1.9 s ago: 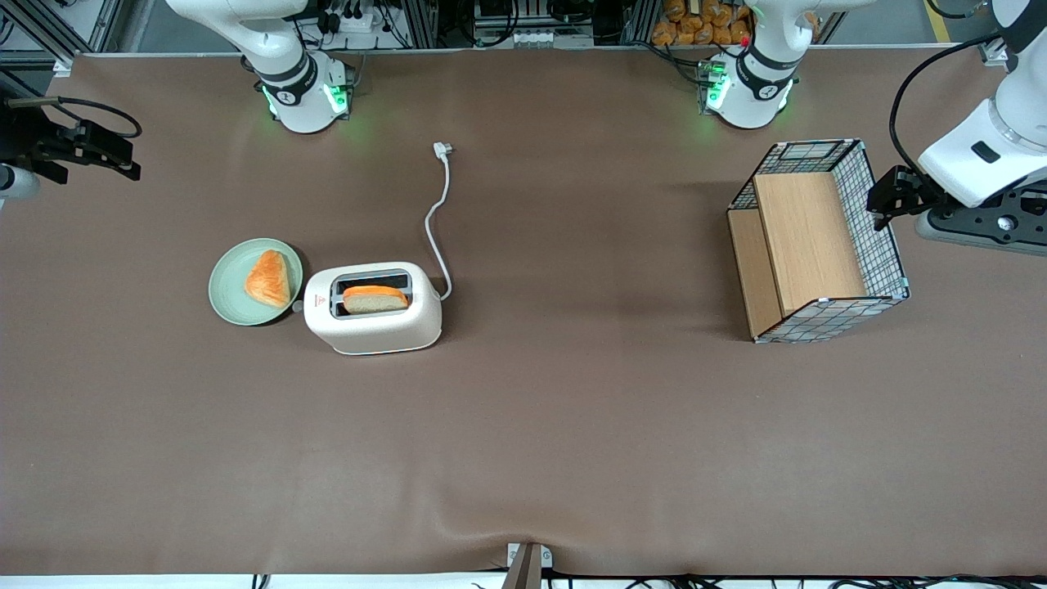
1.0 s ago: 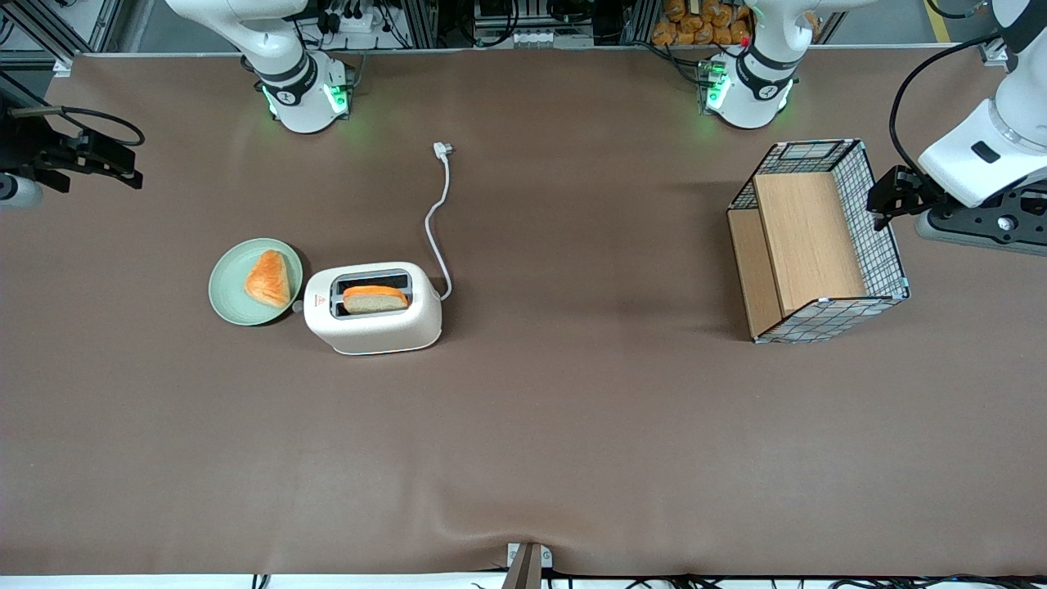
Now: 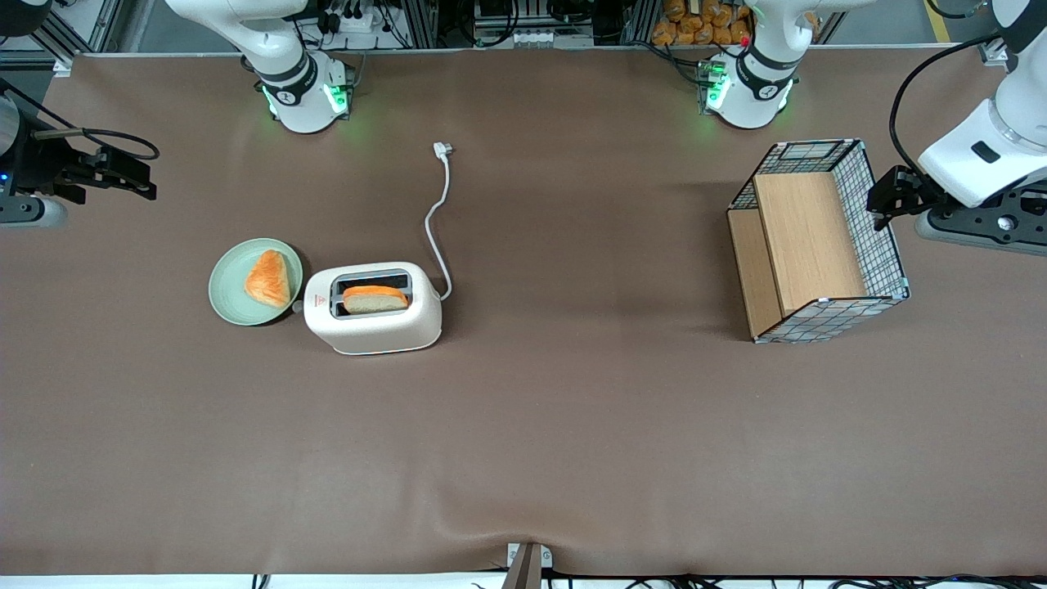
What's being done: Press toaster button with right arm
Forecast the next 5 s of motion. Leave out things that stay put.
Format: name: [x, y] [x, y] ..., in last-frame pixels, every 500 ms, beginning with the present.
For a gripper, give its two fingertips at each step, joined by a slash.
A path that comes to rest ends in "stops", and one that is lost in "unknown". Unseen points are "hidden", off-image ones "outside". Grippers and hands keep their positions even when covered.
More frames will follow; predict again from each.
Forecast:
gripper: [89, 198]/[153, 194] [93, 200]/[157, 196] [98, 205]/[161, 201] [100, 206]/[163, 201] [103, 207]/[166, 202] [119, 208]/[175, 203] [141, 210]/[179, 206] [162, 221]/[196, 218] [185, 237]/[217, 234] [196, 243]/[227, 241] [235, 261]/[250, 261]

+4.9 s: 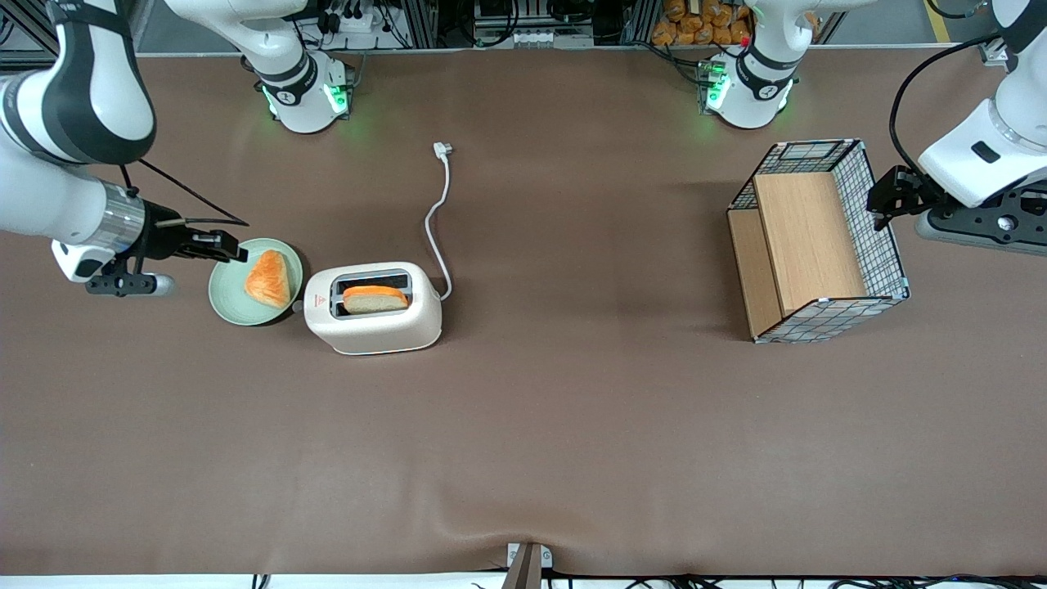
gripper: [227, 256]/[247, 255] [262, 276]/[264, 276] [285, 293]/[285, 293] [296, 301]/[296, 301] [298, 303]/[299, 303] [303, 306]/[303, 306] [306, 307]/[306, 307] stops

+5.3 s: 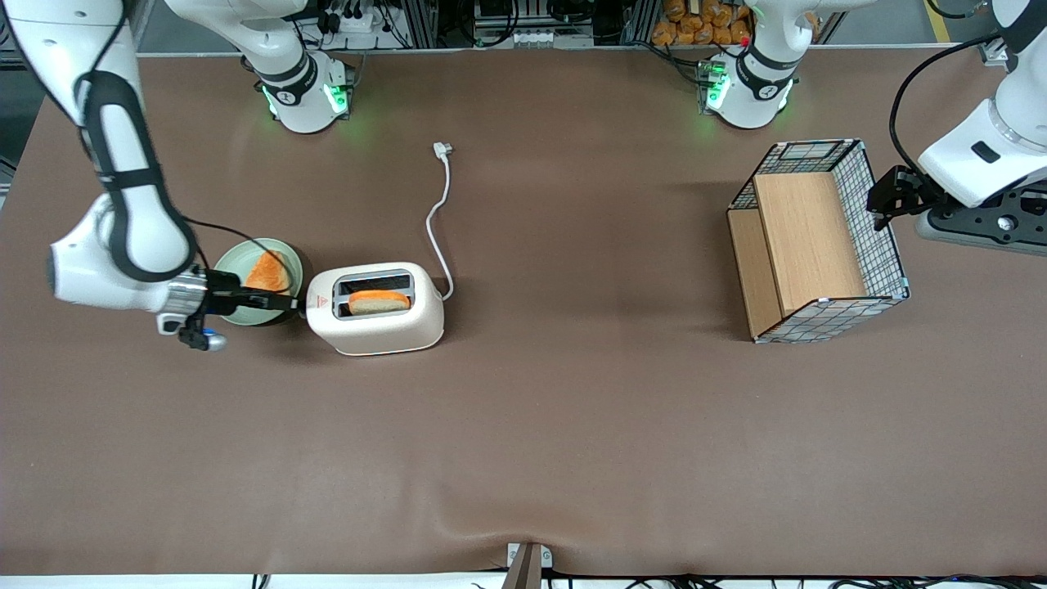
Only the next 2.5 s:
gripper: [296, 302]/[308, 305] [237, 293]/[248, 297] [135, 253]/[169, 261] [45, 218]/[107, 223] [22, 204]/[91, 209] [33, 221]/[100, 225]

